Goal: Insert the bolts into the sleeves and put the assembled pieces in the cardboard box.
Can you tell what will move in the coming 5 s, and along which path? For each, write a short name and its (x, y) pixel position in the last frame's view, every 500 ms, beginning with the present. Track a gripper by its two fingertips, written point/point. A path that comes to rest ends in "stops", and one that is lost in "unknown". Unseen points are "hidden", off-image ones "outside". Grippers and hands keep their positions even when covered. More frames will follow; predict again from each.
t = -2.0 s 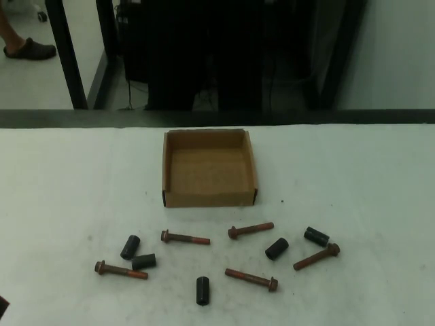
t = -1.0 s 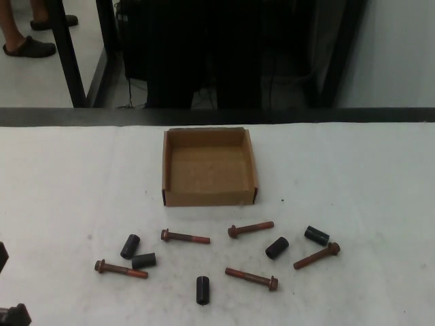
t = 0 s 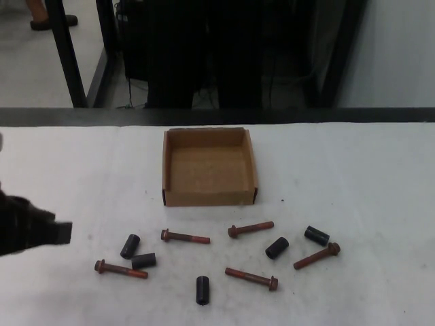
black sleeve: (130, 247) (130, 247) (130, 247) (130, 247) (130, 247) (132, 247) (135, 248) hidden hidden hidden (198, 81)
black sleeve: (277, 248) (277, 248) (277, 248) (277, 248) (277, 248) (277, 248) (277, 248) (277, 248) (277, 248) hidden (272, 240)
robot's left gripper: (47, 223)/(48, 223) (133, 222)/(133, 222) (140, 226)/(153, 235) (102, 215)/(133, 227) (114, 239)/(144, 248) (124, 250)/(137, 254) (134, 253)/(147, 256) (137, 250)/(150, 253) (154, 146)/(167, 149) (164, 92)/(180, 95) (196, 89)/(212, 92)
robot's right gripper: outside (405, 229)/(405, 229) (387, 227)/(387, 227) (378, 236)/(378, 236) (370, 231)/(370, 231) (350, 245)/(350, 245) (297, 234)/(297, 234) (286, 205)/(286, 205) (272, 215)/(279, 188) (270, 261)/(266, 237) (253, 226)/(250, 208)

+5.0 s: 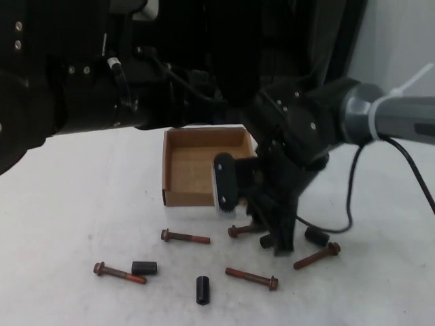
black sleeve: (198, 81) (199, 75) (200, 69) (196, 79) (175, 152) (196, 201) (188, 240) (197, 260) (217, 266) (225, 264) (224, 257)
rusty bolt: (250, 229) (251, 232) (251, 234) (247, 233) (230, 217) (243, 158) (254, 153) (247, 168) (230, 194) (223, 208) (223, 212)
black sleeve: (272, 240) (273, 240) (274, 241) (274, 241) (285, 255) (285, 255) (285, 255) (285, 255) (285, 255) hidden hidden
robot's left gripper: (196, 89)/(212, 92) (197, 85)/(212, 89) (197, 76)/(213, 80) (191, 87)/(207, 91) (170, 152)/(185, 160) (190, 199)/(203, 213) (184, 243)/(197, 257) (193, 260)/(205, 275) (210, 258)/(221, 274) (227, 268)/(238, 285) (224, 256)/(236, 271)
robot's right gripper: (253, 226)/(250, 208) (251, 240)/(248, 217) (247, 239)/(245, 225) (241, 239)/(241, 232) (227, 227)/(228, 222) (234, 152)/(237, 146) (254, 120)/(259, 114) (223, 183)/(227, 175) (217, 195)/(222, 186) (215, 206)/(219, 198) (215, 206)/(219, 197)

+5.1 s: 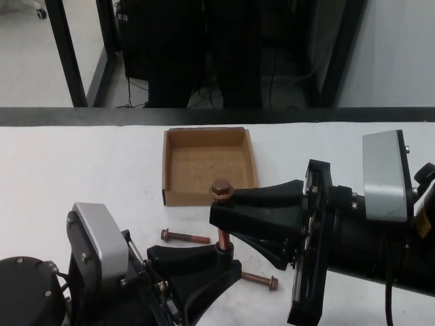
black sleeve: (224, 255) (223, 244) (220, 239) (217, 237) (246, 194) (226, 132) hidden hidden hidden hidden (195, 174)
rusty bolt: (223, 213) (222, 212) (220, 226) (218, 237) (245, 197) (220, 137) (207, 142) (195, 141) (192, 153) (192, 169) (191, 178)
robot's left gripper: (223, 255)/(235, 270) (222, 244)/(234, 259) (221, 234)/(234, 248) (220, 233)/(233, 247) (247, 196)/(262, 204) (198, 123)/(214, 125) (208, 131)/(223, 133) (191, 133)/(204, 136) (185, 163)/(197, 166) (180, 153)/(192, 156) (186, 168)/(212, 172)
robot's right gripper: (215, 207)/(219, 198) (215, 207)/(219, 199) (213, 213)/(217, 205) (217, 252)/(229, 222) (313, 279)/(313, 279) outside outside outside (330, 287)/(330, 287) (335, 250)/(335, 250) (338, 255)/(338, 255)

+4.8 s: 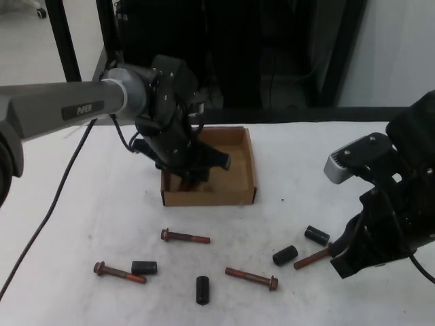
black sleeve: (317, 236) (317, 236) (317, 236) (317, 236) (317, 236) hidden hidden hidden (300, 197) (295, 151) (300, 158)
robot's left gripper: (186, 173)/(206, 177) (197, 120)/(217, 122) (247, 49)/(247, 49) (226, 82)/(227, 82) (199, 118)/(199, 119) (205, 121)/(206, 121) (197, 149)/(197, 149) (149, 174)/(149, 174) (145, 186)/(175, 176) (97, 226)/(121, 204) (87, 258)/(110, 233)
robot's right gripper: (335, 255)/(336, 255) (331, 255)/(345, 242) (317, 237)/(334, 222) (322, 245)/(344, 227) (314, 238)/(334, 221) (312, 251)/(330, 232) (315, 248)/(323, 239) (312, 250)/(320, 241) (297, 214)/(306, 207) (295, 163)/(305, 155) (296, 172)/(306, 164)

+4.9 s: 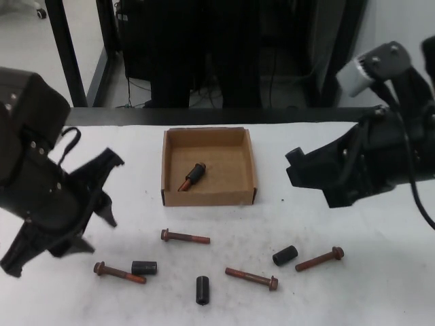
black sleeve: (298, 160) (306, 149) (309, 144) (310, 136) (312, 128) (314, 125) (316, 123) (328, 147) (364, 223) (334, 284) (307, 323)
rusty bolt: (119, 274) (119, 274) (119, 274) (119, 274) (119, 273) (121, 271) (120, 272) (123, 271) (171, 234) (172, 188) (169, 190)
black sleeve: (144, 268) (144, 268) (144, 268) (144, 268) (144, 268) (144, 266) (145, 265) (145, 265) (184, 249) stops
robot's left gripper: (89, 247)/(111, 222) (97, 274)/(119, 249) (96, 273)/(116, 248) (103, 284)/(121, 259) (101, 280)/(116, 260) (111, 279)/(125, 259) (111, 277)/(119, 267) (117, 270)/(123, 264) (167, 229)/(174, 225) (161, 181)/(168, 178) (166, 158)/(174, 159)
robot's right gripper: (292, 174)/(303, 165) (301, 165)/(311, 156) (305, 160)/(314, 150) (302, 155)/(311, 145) (307, 144)/(314, 132) (312, 140)/(318, 128) (311, 140)/(318, 129) (322, 160)/(327, 147) (359, 244)/(364, 230) (336, 317)/(339, 301) outside

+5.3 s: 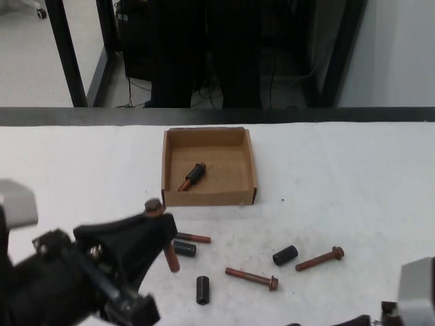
black sleeve: (294, 325) (243, 315) (224, 312) (204, 309) (196, 308) (197, 306) (198, 299) (196, 289) (192, 280) (192, 269) (193, 255)
rusty bolt: (163, 234) (170, 242) (173, 244) (176, 246) (179, 249) (181, 256) (181, 254) (183, 259) (184, 262) (187, 259) (193, 253)
rusty bolt: (186, 236) (186, 236) (186, 236) (186, 236) (186, 236) (186, 236) (186, 236) (186, 236) (186, 236) (159, 239) (116, 243)
robot's left gripper: (159, 225)/(167, 228) (167, 227)/(174, 233) (171, 226)/(178, 233) (173, 231)/(180, 238) (177, 236)/(184, 244) (179, 241)/(186, 249) (180, 242)/(186, 249) (182, 245)/(188, 252) (187, 253)/(192, 259) (186, 256)/(207, 287) (179, 251)/(202, 286)
robot's right gripper: outside outside/(249, 324) (215, 302)/(223, 288) outside/(202, 316) outside/(197, 312) outside/(197, 308) (192, 316)/(200, 297) (190, 312)/(198, 293) (184, 299)/(191, 279) (184, 298)/(191, 278) (188, 282)/(195, 263)

